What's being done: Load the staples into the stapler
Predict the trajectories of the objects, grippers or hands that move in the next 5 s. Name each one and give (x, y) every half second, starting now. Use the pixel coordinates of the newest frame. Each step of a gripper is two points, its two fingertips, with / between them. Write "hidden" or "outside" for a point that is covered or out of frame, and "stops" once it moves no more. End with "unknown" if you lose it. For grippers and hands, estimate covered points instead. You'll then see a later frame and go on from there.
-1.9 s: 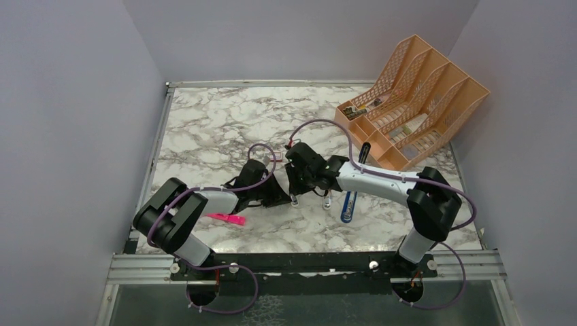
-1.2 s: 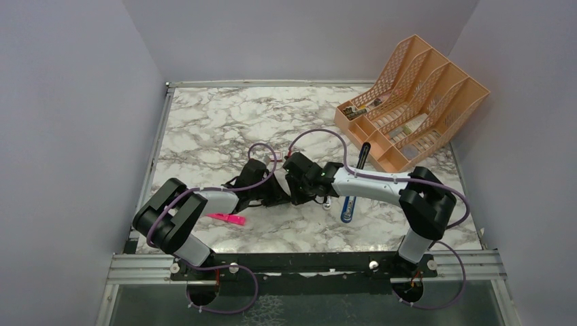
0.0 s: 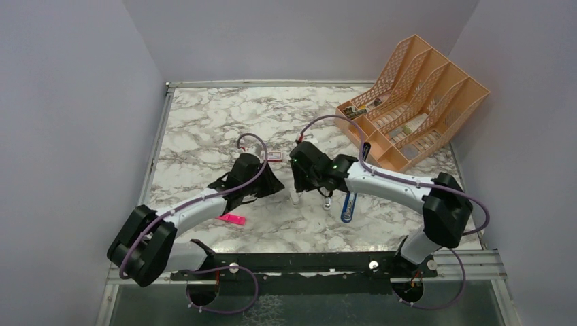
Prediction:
robot's left gripper: (278, 188)/(284, 186) (280, 169)/(295, 167) (306, 180)/(313, 180) (316, 197)/(319, 197) (321, 199)/(323, 199) (323, 200)/(324, 200) (324, 200)/(324, 200) (324, 200)/(324, 200) (324, 200)/(324, 200) (323, 200)/(324, 200) (317, 194)/(318, 194)
robot's right gripper: (297, 185)/(307, 182) (326, 163)/(342, 164) (325, 173)/(335, 172) (325, 177)/(333, 177) (326, 180)/(332, 180) (326, 181)/(332, 181) (328, 184)/(333, 183) (326, 191)/(331, 190) (327, 203)/(332, 203) stops

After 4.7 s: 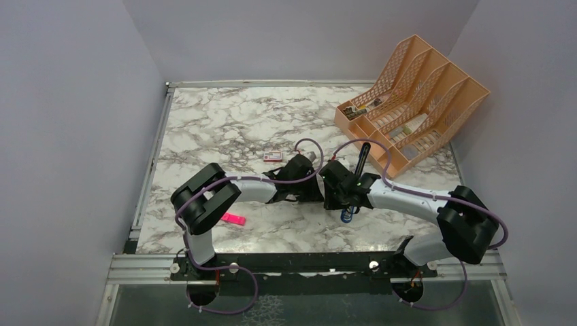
small pink stapler: hidden hidden hidden (327, 199) hidden hidden (316, 191) stops
robot's left gripper: (321, 198)/(323, 198) (313, 191)/(315, 191) (303, 185)/(305, 185) (301, 182)/(304, 182) (300, 181)/(302, 180) (298, 180)/(301, 179) (292, 177)/(295, 176) (288, 177)/(299, 176) (311, 175)/(328, 178) (329, 193)/(337, 195) (333, 203)/(338, 204)
robot's right gripper: (326, 206)/(331, 206) (325, 207)/(330, 206) (324, 207)/(331, 206) (319, 197)/(332, 196) (322, 203)/(335, 202) (322, 204)/(330, 203) (310, 195)/(319, 194) (322, 167)/(337, 167) (361, 145)/(380, 150) (360, 148)/(370, 150) (360, 142)/(367, 143)

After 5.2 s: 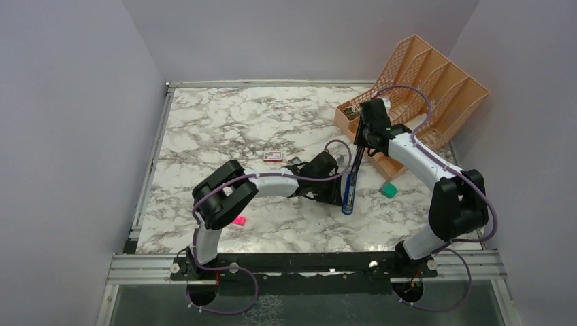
blue and black stapler: (354, 174) (354, 173) (353, 171) (354, 174) (352, 183) (349, 191) stops
robot's left gripper: (337, 204)/(342, 204) (342, 203)/(344, 204) (343, 203)/(344, 204) (343, 204)/(345, 204) (343, 204)/(344, 204) (343, 204)/(344, 204) (344, 204)/(345, 204) (341, 203)/(343, 203) (335, 199)/(337, 199) (330, 188)/(337, 189) (285, 161)/(311, 164)
robot's right gripper: (359, 140)/(366, 141) (357, 139)/(364, 141) (356, 141)/(363, 142) (357, 150)/(364, 151) (353, 164)/(360, 165) (351, 182)/(359, 183) (349, 202)/(356, 203) (346, 207)/(353, 208) (343, 199)/(354, 201) (345, 188)/(362, 192) (360, 166)/(387, 173)

